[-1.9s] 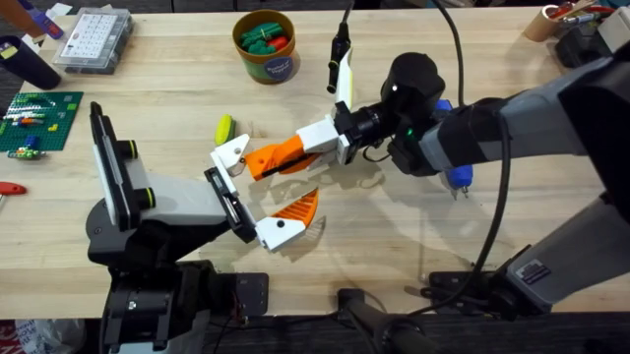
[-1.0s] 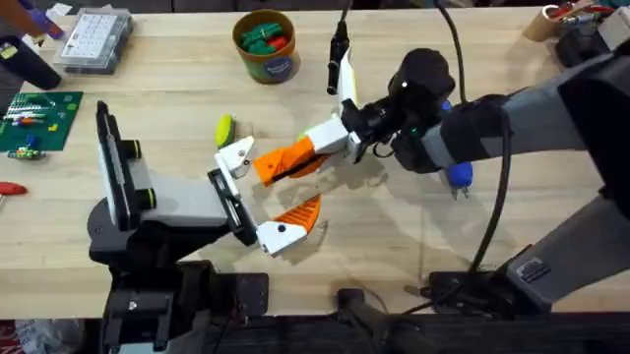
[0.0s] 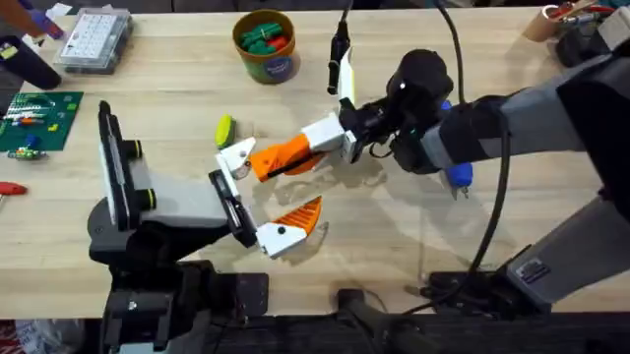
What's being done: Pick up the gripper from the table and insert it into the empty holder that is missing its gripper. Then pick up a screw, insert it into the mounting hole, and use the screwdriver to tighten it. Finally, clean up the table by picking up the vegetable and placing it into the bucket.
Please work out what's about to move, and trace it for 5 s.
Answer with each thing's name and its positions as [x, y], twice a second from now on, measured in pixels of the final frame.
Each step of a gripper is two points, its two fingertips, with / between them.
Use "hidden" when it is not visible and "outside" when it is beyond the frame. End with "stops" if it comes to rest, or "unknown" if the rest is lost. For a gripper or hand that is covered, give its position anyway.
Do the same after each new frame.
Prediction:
orange gripper finger with black pad: [281, 160] [278, 161] [276, 162] [275, 162] [275, 161] [271, 158] [267, 157] stops
robot's right gripper: [282, 163]/[282, 163] [277, 166]/[277, 166] [276, 164]/[276, 164] [276, 164]/[276, 164] [275, 163]/[275, 163] [270, 162]/[270, 162] [268, 158]/[268, 158] [265, 156]/[265, 156] [265, 157]/[265, 157] [262, 157]/[262, 157] [259, 160]/[259, 160]

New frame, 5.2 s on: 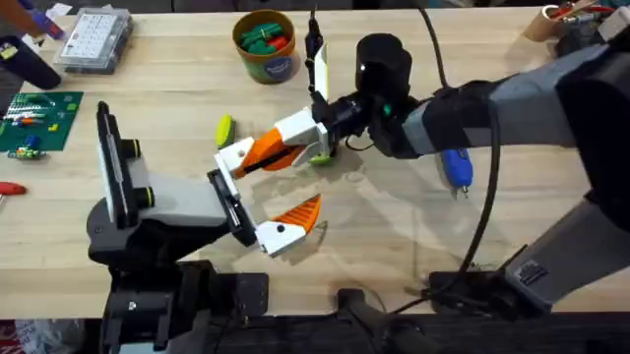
robot's right gripper: [258, 159]/[258, 159] [259, 158]/[259, 158] [259, 158]/[259, 158] [258, 157]/[258, 157] [258, 157]/[258, 157] [258, 157]/[258, 157] [257, 155]/[259, 158] [248, 138]/[262, 163] [246, 133]/[261, 158] [269, 70]/[281, 94] [291, 82]/[321, 94]

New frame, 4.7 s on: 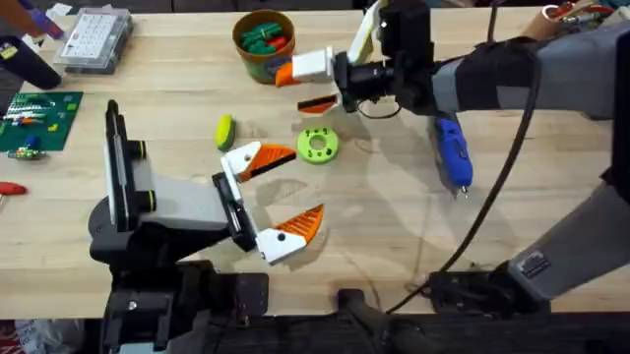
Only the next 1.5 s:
robot's right gripper: [277, 80]/[297, 102] [314, 75]/[350, 74] [353, 117]/[396, 90] [351, 133]/[392, 100]

